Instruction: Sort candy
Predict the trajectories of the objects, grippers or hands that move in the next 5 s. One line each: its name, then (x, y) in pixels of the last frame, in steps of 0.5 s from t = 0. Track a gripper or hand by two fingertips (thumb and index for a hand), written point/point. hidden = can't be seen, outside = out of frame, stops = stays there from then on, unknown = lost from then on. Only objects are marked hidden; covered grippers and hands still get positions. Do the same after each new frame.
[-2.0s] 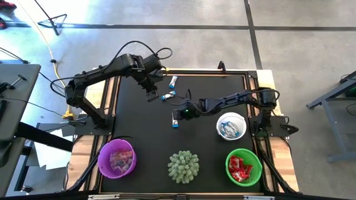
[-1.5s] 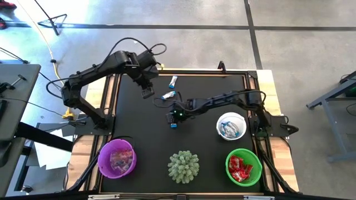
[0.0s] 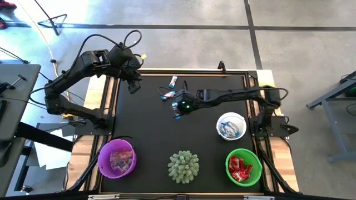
blue and white wrapped candy: (176, 111) (196, 118) (216, 125) (232, 131) stops
robot's left gripper: (140, 76)/(142, 79) (143, 73)/(145, 76) (146, 70)/(148, 72) (148, 71)/(150, 73) (149, 74)/(151, 76) (146, 69)/(148, 72) (145, 65)/(146, 69) (145, 64)/(146, 67) (141, 59)/(143, 62) (141, 56)/(143, 59) (142, 56)/(144, 59)
robot's right gripper: (176, 112)/(176, 112) (207, 110)/(207, 110) (232, 121)/(232, 121) (233, 125)/(235, 124) (228, 126)/(232, 123) (199, 105)/(203, 103) (172, 92)/(176, 91) (169, 94)/(171, 91) (176, 95)/(177, 91) (175, 85)/(177, 82) (165, 79)/(168, 79)

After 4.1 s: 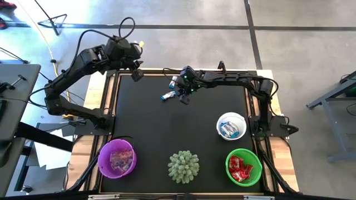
robot's left gripper: (140, 58)/(142, 61) (142, 56)/(144, 59) (142, 57)/(144, 60) (142, 57)/(144, 60) (142, 57)/(144, 60) (140, 55)/(142, 58) (137, 52)/(139, 55) stops
robot's right gripper: (177, 95)/(178, 91) (173, 83)/(176, 80) (164, 77)/(168, 77) (173, 81)/(177, 81) (171, 82)/(174, 83) (170, 80)/(174, 81) (171, 81)/(173, 82) (165, 79)/(167, 80) (161, 86)/(163, 86) (172, 75)/(172, 73) (177, 70)/(176, 68)

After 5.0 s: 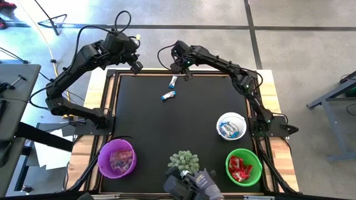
green succulent plant: (183, 167) (183, 167) (183, 167) (183, 167) (183, 167) (183, 166) (183, 166) (183, 166) (183, 164) (184, 161) (184, 159)
gloved hand on the right: (186, 175)/(195, 171) (186, 177)/(195, 173) (183, 181)/(192, 177) (181, 184)/(189, 179) (179, 184)/(188, 180) (178, 184)/(187, 180) (177, 183)/(186, 179) (177, 183)/(186, 179) (177, 181)/(186, 177) (177, 177)/(186, 173) (179, 175)/(188, 171)
robot's right gripper: (177, 70)/(176, 68) (177, 75)/(175, 70) (180, 80)/(176, 74) (177, 84)/(173, 78) (174, 86)/(170, 81) (175, 81)/(172, 75) (173, 84)/(170, 78) (174, 88)/(171, 83) (174, 88)/(171, 83) (176, 86)/(172, 81) (177, 83)/(173, 78)

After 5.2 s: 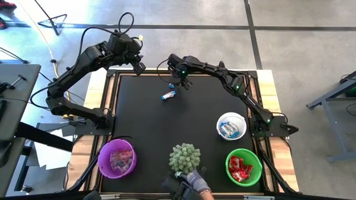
gloved hand on the right: (180, 174)/(189, 170) (180, 174)/(189, 169) (180, 177)/(189, 173) (186, 183)/(194, 180) outside outside outside outside outside outside outside
robot's left gripper: (140, 53)/(142, 56) (140, 53)/(142, 56) (141, 53)/(143, 56) (137, 55)/(139, 58) (144, 65)/(146, 68) (160, 72)/(163, 73) (169, 76)/(172, 76) (174, 78)/(176, 79) (172, 78)/(175, 81) stops
robot's right gripper: (179, 84)/(175, 79) (179, 84)/(174, 79) (179, 84)/(175, 79) (175, 84)/(172, 78) (189, 81)/(188, 74) (200, 75)/(203, 69) (206, 68)/(210, 62) (209, 65)/(213, 59) stops

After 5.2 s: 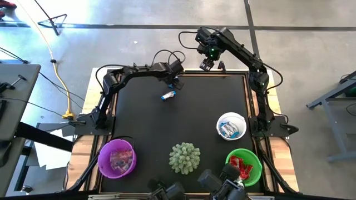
blue and white wrapped candy: (173, 82) (174, 82) (177, 82) (182, 66) (176, 54) (169, 46) (178, 53) (184, 50) (184, 42) (185, 39) (186, 39)
robot's left gripper: (171, 81)/(175, 84) (175, 85)/(175, 86) (177, 86)/(177, 86) (183, 70)/(183, 70) (176, 59)/(176, 59) (169, 51)/(169, 51) (177, 56)/(177, 56) (186, 55)/(186, 55) (185, 46)/(185, 47) (186, 43)/(186, 43) (189, 43)/(189, 43)
robot's right gripper: (209, 65)/(213, 59) (209, 65)/(213, 59) (209, 65)/(213, 59) (199, 65)/(204, 60) (181, 56)/(186, 53) (176, 46)/(181, 44) (190, 43)/(195, 40) (189, 43)/(195, 40) (191, 40)/(197, 37) (186, 36)/(192, 33) (184, 37)/(189, 35)

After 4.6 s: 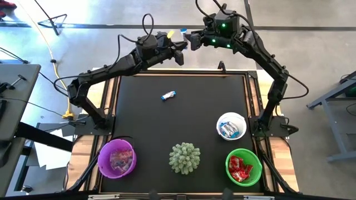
blue and white wrapped candy: (185, 39) (187, 39) (187, 40) (196, 43) hidden (232, 101) (232, 107) (231, 117) (230, 127) stops
robot's left gripper: (186, 42)/(187, 43) (190, 44)/(190, 44) (190, 45)/(190, 45) (190, 46)/(192, 49) (179, 60)/(181, 64) (162, 59)/(165, 63) (148, 49)/(152, 53) (148, 51)/(152, 55) (157, 76)/(159, 79) (156, 80)/(158, 82) (151, 87)/(153, 90)
robot's right gripper: (186, 36)/(192, 33) (183, 37)/(188, 35) (186, 37)/(186, 37) (187, 39)/(188, 38) (217, 56)/(218, 56) (222, 79)/(222, 79) (231, 116)/(232, 116) (230, 127)/(235, 126) (217, 120)/(222, 118) (206, 97)/(210, 94) (189, 96)/(190, 91)

